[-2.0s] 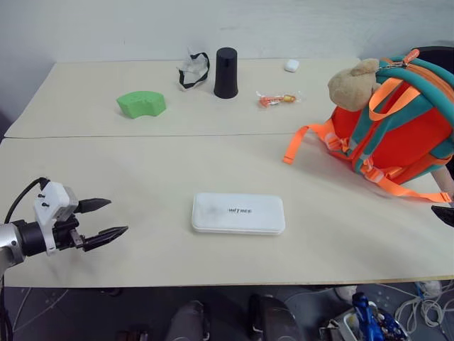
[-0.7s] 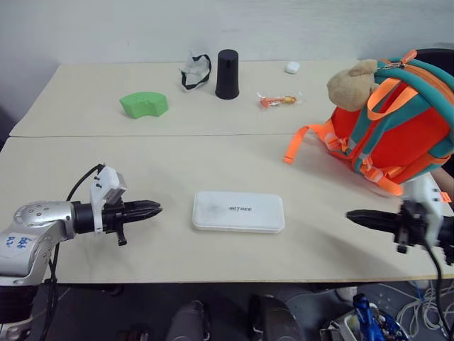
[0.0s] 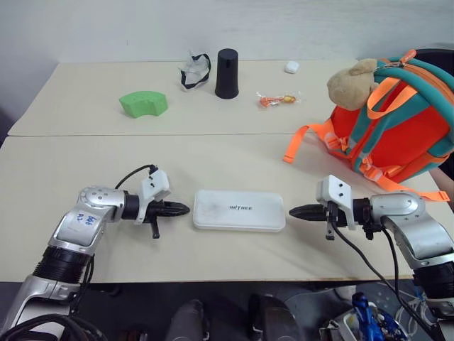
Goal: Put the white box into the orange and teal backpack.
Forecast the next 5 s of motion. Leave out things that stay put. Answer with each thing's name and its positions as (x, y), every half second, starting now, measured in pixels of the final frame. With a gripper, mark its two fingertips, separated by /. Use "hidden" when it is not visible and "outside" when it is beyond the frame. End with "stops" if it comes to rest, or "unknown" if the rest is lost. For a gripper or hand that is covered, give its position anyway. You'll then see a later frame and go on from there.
white rectangular box: (238, 212) (243, 210) (243, 210) (244, 207) (246, 203) (239, 188) (226, 168) (232, 164) (234, 156) (233, 150) (204, 119)
orange and teal backpack: (397, 123) (397, 123) (397, 123) (397, 123) (397, 123) (397, 123) (397, 123) (395, 120) (392, 115) (386, 109) (379, 124)
tan plush bear zipper charm: (353, 86) (353, 86) (353, 86) (353, 86) (353, 86) (353, 86) (353, 86) (350, 81) (345, 72) (341, 60) (321, 92)
left gripper: (189, 209)/(189, 211) (197, 206)/(197, 208) (190, 202)/(191, 202) (201, 206)/(209, 202) (229, 204)/(236, 198) (222, 193)/(228, 187) (204, 178)/(209, 173) (209, 176)/(214, 170) (212, 170)/(217, 164) (210, 163)/(214, 156) (186, 134)/(190, 127)
right gripper: (289, 213)/(289, 211) (288, 214)/(289, 212) (287, 214)/(288, 212) (287, 215)/(287, 213) (288, 215)/(288, 213) (314, 201)/(320, 196) (356, 174)/(371, 164) (343, 140)/(368, 136) (332, 125)/(356, 123) (328, 107)/(349, 110) (318, 145)/(342, 139)

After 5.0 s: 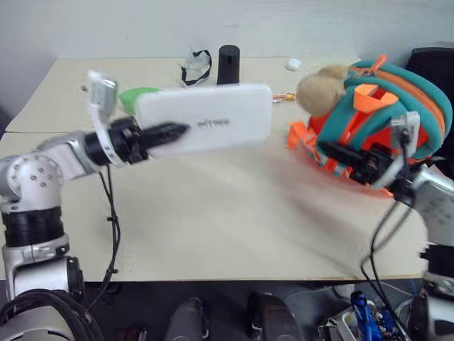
white rectangular box: (204, 119) (206, 122) (234, 146) (292, 163) hidden hidden hidden hidden hidden hidden hidden
orange and teal backpack: (379, 124) (339, 178) (346, 180) (345, 188) (339, 190) (336, 185) (334, 180) (333, 176) (323, 166) (314, 157) (309, 154)
tan plush bear zipper charm: (321, 92) (292, 158) (297, 158) (293, 172) (284, 180) (288, 174) (286, 175) (287, 160) (245, 99) (209, 164) (220, 198)
left gripper: (186, 134)/(190, 127) (188, 135)/(192, 129) (220, 154)/(224, 154) (276, 170)/(276, 175) (305, 168)/(304, 177) (257, 134)/(249, 174) (292, 155)/(277, 204) (286, 151)/(282, 176) (245, 95)/(245, 117) (210, 157)/(207, 178) (221, 191)/(217, 209)
right gripper: (318, 145)/(342, 139) (331, 224)/(348, 210) (328, 224)/(345, 211) (324, 242)/(340, 226) (317, 248)/(334, 233) (312, 234)/(329, 221) (307, 225)/(324, 213) (306, 221)/(323, 210) (308, 207)/(324, 198) (326, 183)/(340, 178) (324, 179)/(338, 174)

